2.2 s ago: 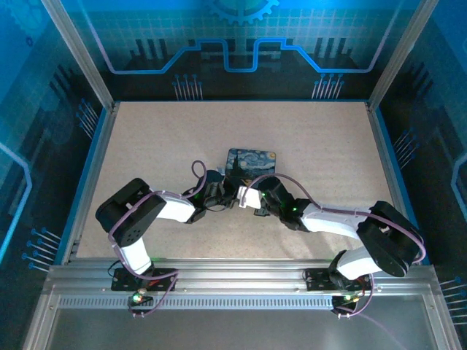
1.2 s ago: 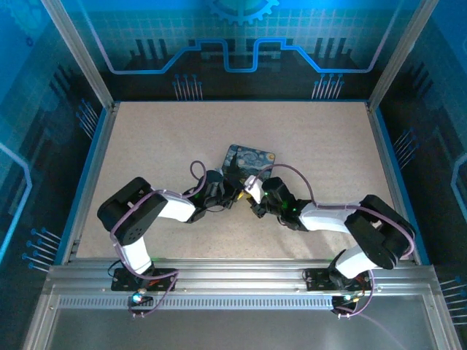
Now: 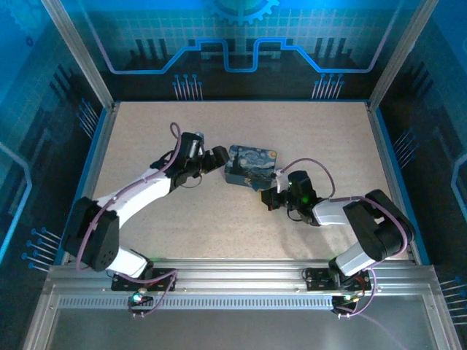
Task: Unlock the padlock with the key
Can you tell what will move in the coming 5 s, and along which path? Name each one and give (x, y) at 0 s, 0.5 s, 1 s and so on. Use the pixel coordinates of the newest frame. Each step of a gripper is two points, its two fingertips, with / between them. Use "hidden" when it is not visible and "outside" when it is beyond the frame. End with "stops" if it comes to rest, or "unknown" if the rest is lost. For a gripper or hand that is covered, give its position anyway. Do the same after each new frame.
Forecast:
Starry Night tin box: (250, 167) (252, 168) (251, 168) (247, 171) (244, 174) stops
small blue padlock with key: (257, 187) (257, 187) (258, 189) (259, 192) (260, 192) (259, 192) (258, 193) (254, 195) stops
robot's left gripper: (208, 165)/(226, 157) (221, 160)/(237, 155) (220, 165)/(235, 160) (213, 177)/(227, 171) (210, 182)/(223, 176) stops
robot's right gripper: (260, 193)/(260, 193) (263, 195)/(263, 195) (264, 196)/(264, 196) (264, 200)/(264, 200) (265, 200)/(265, 200) (267, 194)/(273, 194) (257, 191)/(264, 191) (250, 199)/(257, 198) (255, 193)/(261, 192) (252, 189)/(257, 188) (253, 191)/(256, 190)

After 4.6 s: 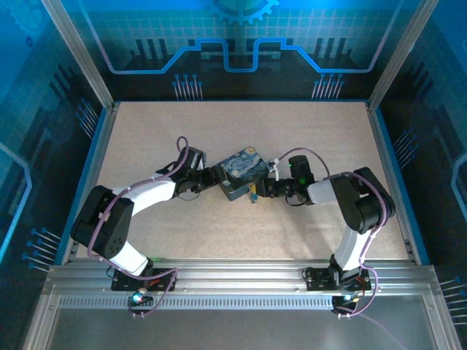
small blue padlock with key: (253, 196) (253, 196) (253, 196) (253, 195) (254, 194) (256, 190) (257, 187) (258, 186) (262, 185) (271, 184) (277, 201)
robot's left gripper: (209, 183)/(222, 177) (209, 183)/(222, 177) (208, 184)/(222, 178) (208, 184)/(222, 178) (208, 184)/(222, 178) (208, 184)/(222, 178) (207, 184)/(222, 178) (218, 167)/(234, 164) (244, 178)/(260, 177) (243, 178)/(259, 177) (229, 176)/(246, 174)
robot's right gripper: (252, 189)/(256, 188) (252, 190)/(255, 190) (252, 189)/(254, 189) (253, 189)/(253, 189) (255, 187)/(255, 187) (258, 184)/(258, 184) (260, 181)/(260, 181) (261, 180)/(261, 180) (262, 180)/(262, 180) (272, 176)/(272, 176) (279, 194)/(279, 194)

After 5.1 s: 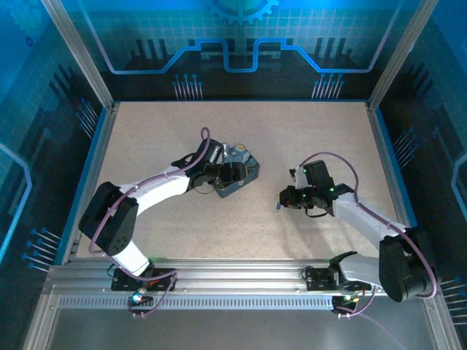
small blue padlock with key: (278, 206) (279, 223) (273, 222) stops
robot's left gripper: (226, 176)/(243, 173) (209, 166)/(227, 164) (197, 164)/(217, 161) (192, 164)/(212, 160) (173, 166)/(197, 160) (148, 177)/(170, 164) (140, 181)/(163, 170) (141, 173)/(166, 166) (147, 168)/(172, 164) (156, 167)/(181, 169) (151, 162)/(175, 162)
robot's right gripper: (280, 199)/(280, 199) (277, 218)/(277, 218) (270, 216)/(270, 216) (272, 204)/(277, 204) (305, 178)/(315, 180) (323, 179)/(345, 187) (320, 173)/(343, 177) (302, 171)/(326, 167) (300, 168)/(324, 163) (301, 163)/(325, 159) (300, 163)/(324, 159)

